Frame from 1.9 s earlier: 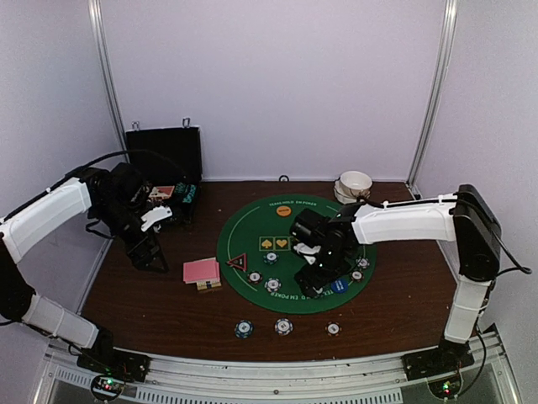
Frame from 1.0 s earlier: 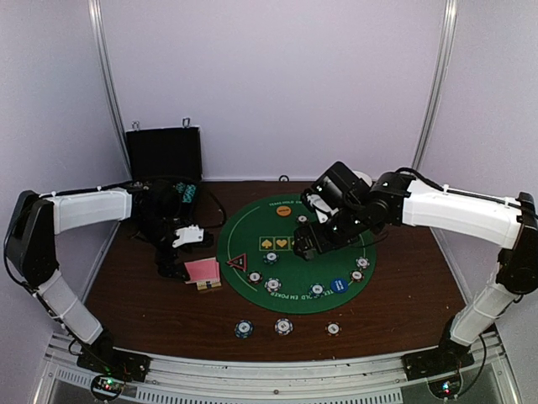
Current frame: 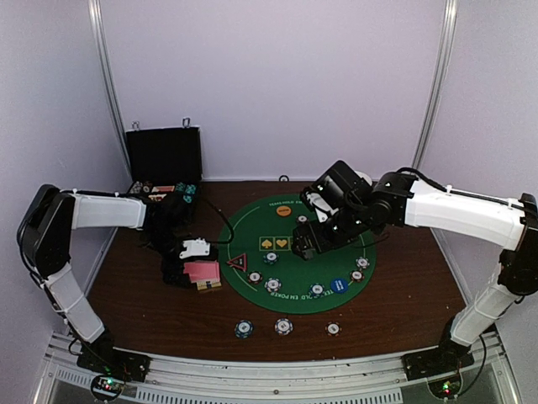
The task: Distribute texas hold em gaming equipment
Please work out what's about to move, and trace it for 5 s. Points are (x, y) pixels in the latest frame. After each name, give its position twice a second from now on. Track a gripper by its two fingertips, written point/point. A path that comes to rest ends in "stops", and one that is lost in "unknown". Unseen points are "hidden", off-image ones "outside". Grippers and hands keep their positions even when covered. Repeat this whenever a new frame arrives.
red-backed card deck: (201, 271) (202, 270) (203, 270) (204, 269) (205, 268) (204, 259) (205, 237) (207, 231) stops
red-backed playing card: (201, 269) (202, 269) (203, 269) (204, 268) (205, 267) (204, 258) (205, 235) (207, 230) stops
robot's left gripper: (193, 260)/(190, 287) (193, 263)/(191, 290) (194, 263)/(193, 288) (194, 265)/(194, 283) (195, 264)/(195, 281) (190, 257)/(191, 275) (194, 232)/(196, 250) (196, 231)/(198, 249) (198, 227)/(200, 246) (197, 226)/(199, 246) (206, 216)/(206, 247)
robot's right gripper: (293, 251)/(326, 240) (294, 251)/(325, 240) (296, 252)/(325, 242) (297, 253)/(323, 245) (296, 255)/(320, 248) (280, 254)/(303, 250) (234, 248)/(255, 257) (217, 225)/(230, 243) (212, 221)/(221, 237) (212, 227)/(214, 231) (209, 231)/(211, 234)

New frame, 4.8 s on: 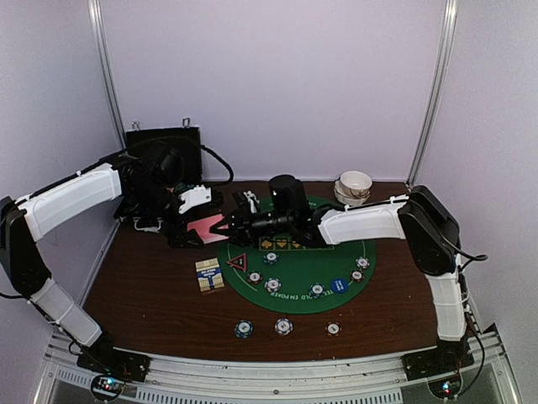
red-backed card deck: (208, 229) (208, 229) (211, 230) (211, 233) stops
red-backed playing card: (208, 227) (208, 227) (211, 228) (211, 231) stops
robot's left gripper: (201, 217)/(203, 247) (208, 223)/(206, 250) stops
robot's right gripper: (212, 230)/(214, 234) (209, 230)/(211, 234) (206, 226)/(213, 238) (207, 232)/(209, 234) (214, 243)/(216, 245) (209, 235)/(211, 238) stops

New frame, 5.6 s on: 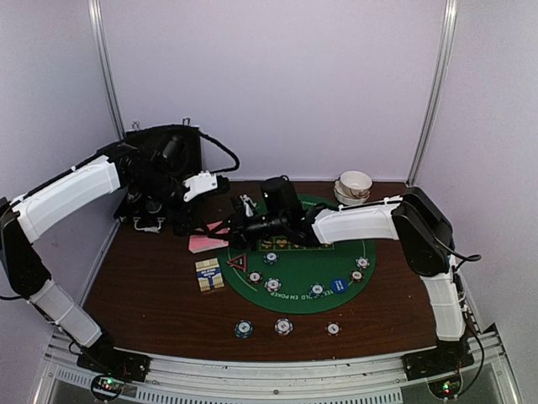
robot's left gripper: (204, 202)/(208, 234) (205, 211)/(209, 242) (206, 223)/(206, 254) (206, 223)/(206, 252) (206, 225)/(206, 247) (206, 227)/(205, 248) stops
robot's right gripper: (209, 237)/(211, 240) (210, 235)/(212, 238) (207, 232)/(209, 235) (205, 230)/(207, 233) (205, 229)/(209, 234) (205, 231)/(214, 240) (211, 232)/(218, 240) (217, 230)/(224, 237) (221, 229)/(226, 234) (224, 232)/(230, 237) (224, 229)/(230, 236)

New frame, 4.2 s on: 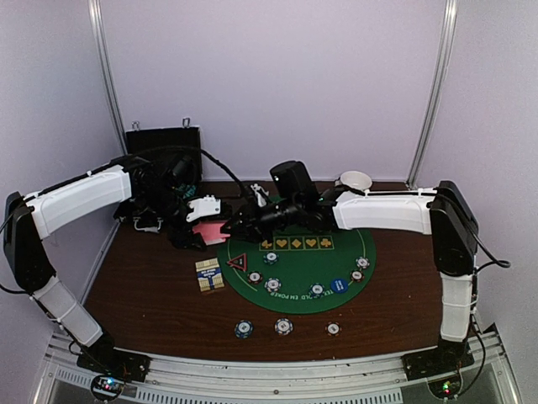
red-backed card deck: (208, 233) (208, 235) (208, 235) (207, 235) (205, 237) (201, 238) (196, 240) (195, 240) (197, 236) (200, 231) (201, 231)
red-backed playing card: (212, 231) (213, 233) (210, 232) (210, 233) (219, 233) (235, 223) (236, 227) (233, 234) (235, 239) stops
robot's left gripper: (205, 228)/(205, 249) (205, 231)/(204, 252) (205, 231)/(204, 251) (204, 232)/(203, 252) (201, 233)/(201, 254) (195, 235)/(195, 255) (190, 236)/(190, 256) (190, 237)/(191, 258) (191, 234)/(193, 254) (194, 229)/(196, 249) (194, 229)/(196, 249)
robot's right gripper: (222, 230)/(226, 234) (225, 231)/(232, 238) (222, 228)/(226, 234) (221, 230)/(221, 230) (239, 237)/(239, 237) (252, 224)/(252, 224) (246, 226)/(246, 226) (241, 228)/(247, 234) (242, 219)/(259, 233) (214, 217)/(225, 236) (201, 224)/(210, 242)

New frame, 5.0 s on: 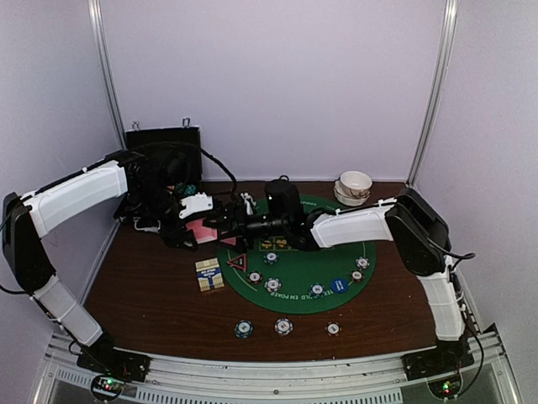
red-backed playing card: (200, 229) (200, 230) (200, 236) (200, 236) (201, 236) (202, 236) (202, 236) (202, 235) (205, 233) (209, 231) (213, 230)
robot's right gripper: (204, 224)/(213, 242) (193, 230)/(195, 234) (197, 236)/(198, 240) (196, 234)/(197, 238) (197, 231)/(202, 244) (200, 235)/(209, 247) (216, 228)/(223, 238) (208, 231)/(222, 247) (198, 233)/(211, 248) (215, 231)/(225, 243) (224, 226)/(229, 232)

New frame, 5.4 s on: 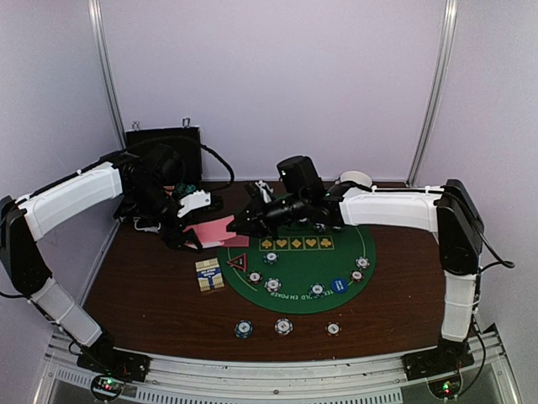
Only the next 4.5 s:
red-backed playing card: (216, 229) (246, 208) (284, 195) (305, 200) (307, 208) (308, 211) hidden hidden hidden hidden
robot's right gripper: (229, 229)/(229, 229) (253, 208)/(253, 208) (302, 187)/(302, 187) (311, 200)/(311, 200) (313, 201)/(320, 206) (309, 182)/(326, 192) (248, 220)/(266, 233) (214, 227)/(231, 242) (200, 224)/(215, 240) (204, 227)/(215, 240)

